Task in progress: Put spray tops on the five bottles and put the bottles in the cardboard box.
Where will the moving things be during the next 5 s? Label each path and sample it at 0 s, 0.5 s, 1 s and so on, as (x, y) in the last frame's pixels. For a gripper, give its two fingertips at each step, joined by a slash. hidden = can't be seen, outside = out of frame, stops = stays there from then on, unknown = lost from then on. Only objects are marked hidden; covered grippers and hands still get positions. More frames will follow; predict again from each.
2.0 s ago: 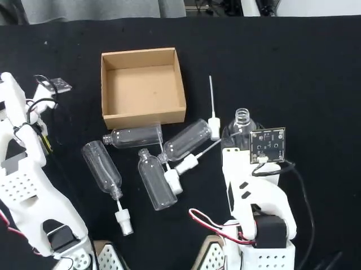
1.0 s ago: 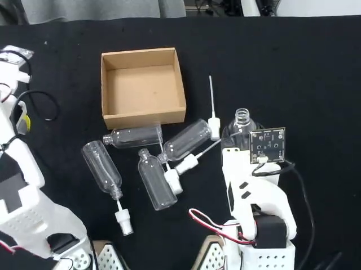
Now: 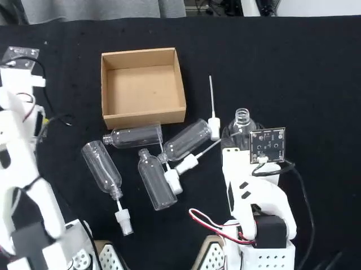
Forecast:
clear plastic bottle: (243, 130) (243, 130) (243, 130) (243, 130) (234, 132) (220, 135) (205, 140) (190, 144) (180, 148) (176, 150) (175, 150)
white spray top with tube: hidden (37, 134) (48, 130) (59, 118) (71, 112) (83, 111) (83, 109) (83, 107) (86, 106) (96, 106) (101, 106)
left gripper: (44, 123)/(37, 126) (42, 115)/(35, 119) (42, 104)/(37, 109) (45, 92)/(41, 99) (55, 86)/(52, 94) (69, 86)/(67, 94) (67, 86)/(65, 94) (64, 86)/(63, 94) (65, 85)/(64, 94) (77, 85)/(75, 94) (83, 84)/(80, 93)
right gripper: (227, 126)/(257, 123) (227, 126)/(257, 123) (227, 126)/(257, 123) (227, 126)/(257, 123) (218, 129)/(248, 123) (202, 134)/(232, 124) (187, 139)/(215, 128) (171, 144)/(198, 131) (161, 150)/(187, 134) (157, 154)/(182, 136) (157, 154)/(181, 135)

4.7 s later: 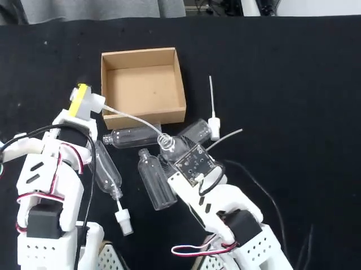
white spray top with tube: (103, 107) (100, 106) (99, 105) (101, 109) (122, 120) (135, 126) (147, 132) (157, 137) stops
left gripper: (84, 84)/(82, 93) (82, 84)/(80, 93) (80, 83)/(78, 92) (83, 88)/(81, 97) (109, 96)/(106, 104) (126, 104)/(120, 110) (143, 112)/(134, 117) (158, 120)/(145, 123) (164, 124)/(145, 126) (170, 128)/(144, 130) (174, 130)/(143, 132)

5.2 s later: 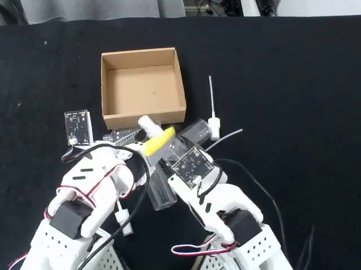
clear plastic bottle: (174, 151) (182, 145) (181, 141) (179, 141) (173, 143) (163, 150) (165, 151) (168, 151) (170, 151) (175, 147) (177, 146)
white spray top with tube: (158, 134) (165, 126) (165, 122) (167, 119) (160, 123) (154, 135) (160, 141) (164, 141) (167, 142) (174, 139) (177, 139)
left gripper: (174, 129)/(142, 129) (170, 127)/(139, 129) (135, 101)/(108, 115) (126, 93)/(100, 114) (136, 95)/(112, 111) (147, 103)/(121, 113) (155, 110)/(127, 116) (160, 119)/(132, 123) (158, 119)/(130, 124) (137, 111)/(108, 120) (98, 105)/(70, 120)
right gripper: (156, 156)/(178, 136) (162, 146)/(187, 127) (160, 134)/(185, 121) (158, 133)/(184, 122) (152, 142)/(177, 123) (142, 151)/(167, 129) (144, 151)/(168, 130) (148, 152)/(170, 128) (150, 152)/(172, 129) (156, 146)/(180, 128) (159, 147)/(184, 131)

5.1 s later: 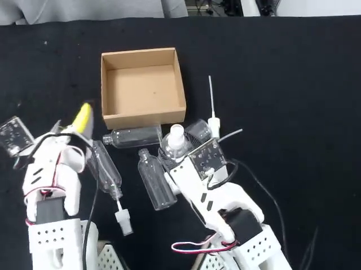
clear plastic bottle: (177, 147) (177, 147) (177, 147) (179, 132) (181, 116) (178, 101) (166, 88) (155, 75) (148, 70) (143, 67) (137, 65)
white spray top with tube: (177, 140) (177, 141) (177, 140) (180, 124) (182, 107) (179, 91) (165, 75) (152, 58) (145, 52) (139, 48) (133, 43)
left gripper: (88, 103)/(60, 120) (66, 127)/(55, 138) (60, 134)/(56, 141) stops
right gripper: (159, 147)/(184, 132) (159, 149)/(184, 133) (160, 150)/(185, 134) (161, 133)/(189, 115) (162, 115)/(193, 97) (159, 100)/(190, 82) (148, 86)/(178, 72) (138, 73)/(165, 62) (133, 68)/(158, 58) (128, 66)/(153, 56) (124, 64)/(148, 54)

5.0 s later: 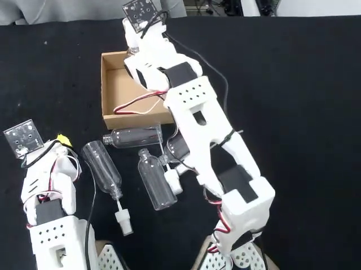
clear plastic bottle: (137, 65) (133, 60) (129, 55) (124, 57) (120, 62) (117, 64) (118, 64) stops
white spray top with tube: (133, 43) (130, 38) (126, 33) (122, 35) (117, 42) (114, 45) (114, 44) (117, 43) stops
right gripper: (124, 64)/(148, 54) (119, 56)/(144, 47) (114, 49)/(140, 41) (110, 48)/(135, 42) (106, 52)/(131, 47) (103, 54)/(129, 51) (102, 55)/(131, 51) (104, 54)/(136, 52) (105, 55)/(138, 54) (107, 60)/(139, 57) (112, 66)/(143, 60)

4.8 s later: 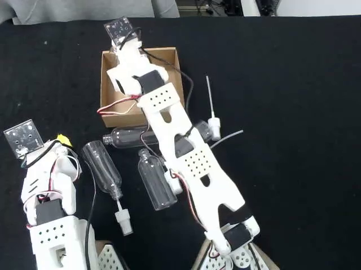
right gripper: (110, 65)/(141, 60) (116, 68)/(146, 61) (121, 73)/(151, 64) (127, 76)/(155, 66) (133, 80)/(160, 70) (133, 96)/(155, 83) (126, 117)/(147, 103) (126, 131)/(147, 116) (124, 145)/(145, 129) (122, 158)/(143, 139) (125, 161)/(146, 141)

